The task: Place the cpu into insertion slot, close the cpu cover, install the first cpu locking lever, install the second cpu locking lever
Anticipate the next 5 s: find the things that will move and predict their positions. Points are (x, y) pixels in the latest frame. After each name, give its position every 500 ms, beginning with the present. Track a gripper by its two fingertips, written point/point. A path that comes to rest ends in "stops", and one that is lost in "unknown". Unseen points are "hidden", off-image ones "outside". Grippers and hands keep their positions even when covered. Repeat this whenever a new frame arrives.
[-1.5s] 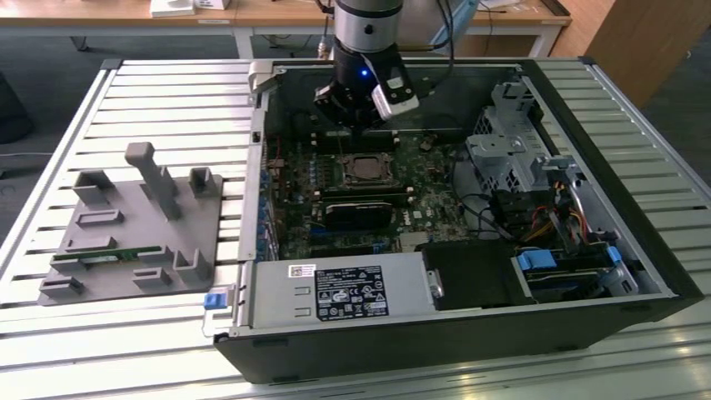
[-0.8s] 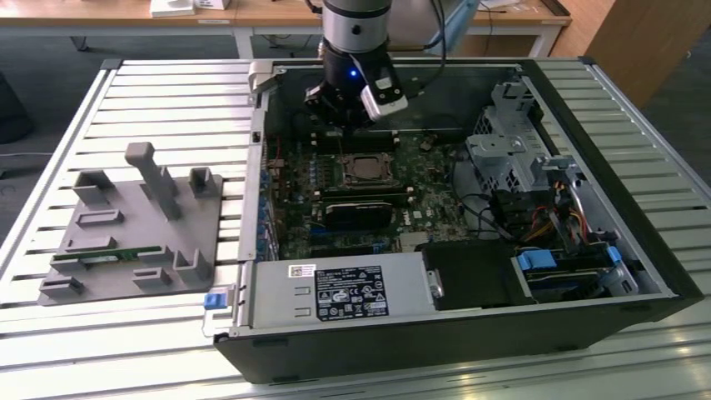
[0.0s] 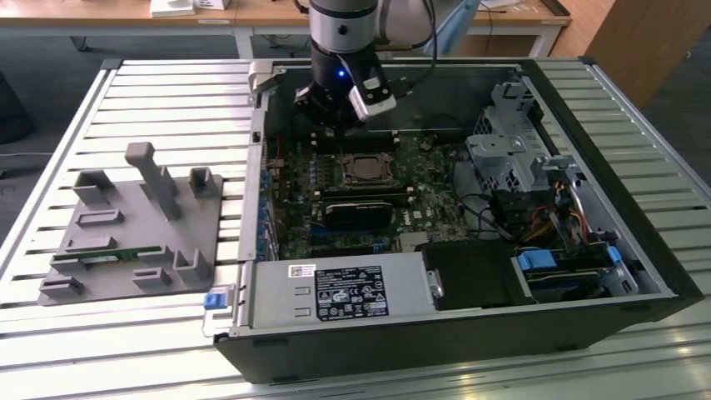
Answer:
thin metal CPU locking lever: (339, 139) (339, 139) (339, 139) (339, 139) (339, 139) (342, 139) (344, 139) (349, 141) (354, 143) (359, 144) (362, 146)
gripper: (338, 149)/(338, 149) (335, 149)/(334, 149) (331, 144)/(330, 144) (330, 141)/(330, 141) (330, 140)/(330, 140) (332, 140)/(331, 140) (340, 140)/(340, 140) (354, 139)/(353, 139) stops

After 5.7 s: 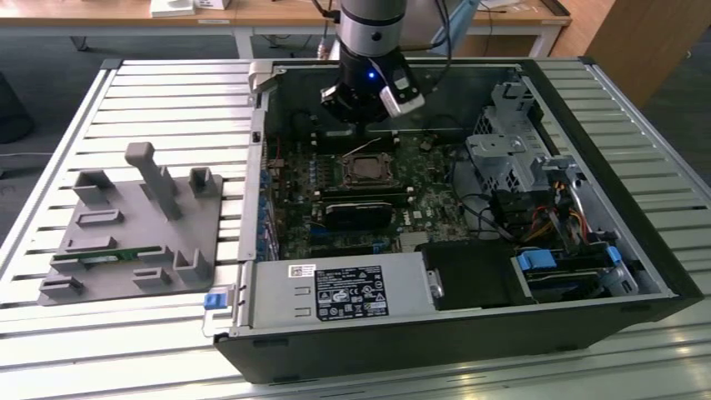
gripper: (358, 142)/(358, 142) (360, 144)/(360, 144) (362, 145)/(362, 145) (365, 145)/(364, 145) (366, 146)/(366, 146) (368, 146)/(367, 146) (369, 146)/(369, 146) (371, 147)/(370, 147) (371, 150)/(371, 150) stops

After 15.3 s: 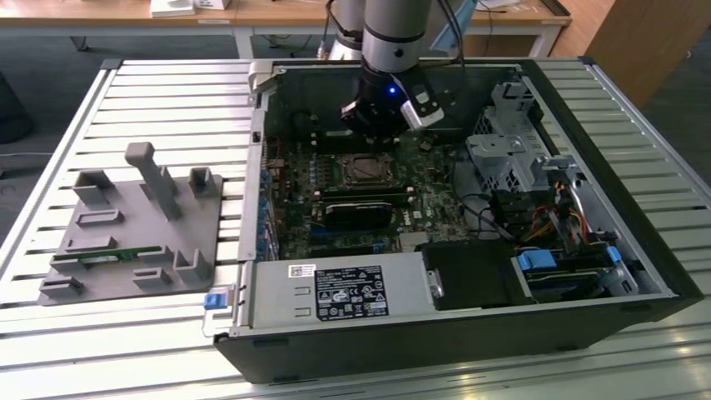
gripper: (375, 157)/(374, 157) (376, 149)/(376, 149) (377, 143)/(376, 143) (377, 146)/(377, 146) (379, 153)/(379, 153) (380, 159)/(380, 159) (380, 162)/(380, 162) (380, 167)/(380, 167) (381, 173)/(380, 173) (376, 175)/(376, 175) (374, 178)/(373, 178)

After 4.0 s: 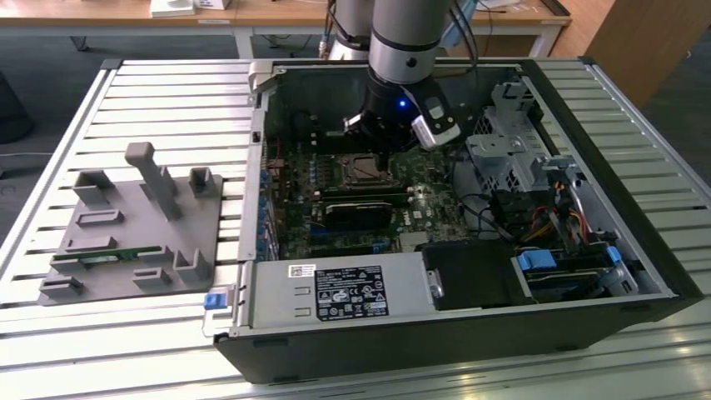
gripper: (381, 173)/(380, 173) (376, 175)/(376, 175) (374, 178)/(373, 178) (365, 180)/(365, 180) (363, 183)/(363, 183) (363, 185)/(363, 185) (361, 184)/(361, 184) (359, 185)/(358, 185) (358, 188)/(358, 188) stops

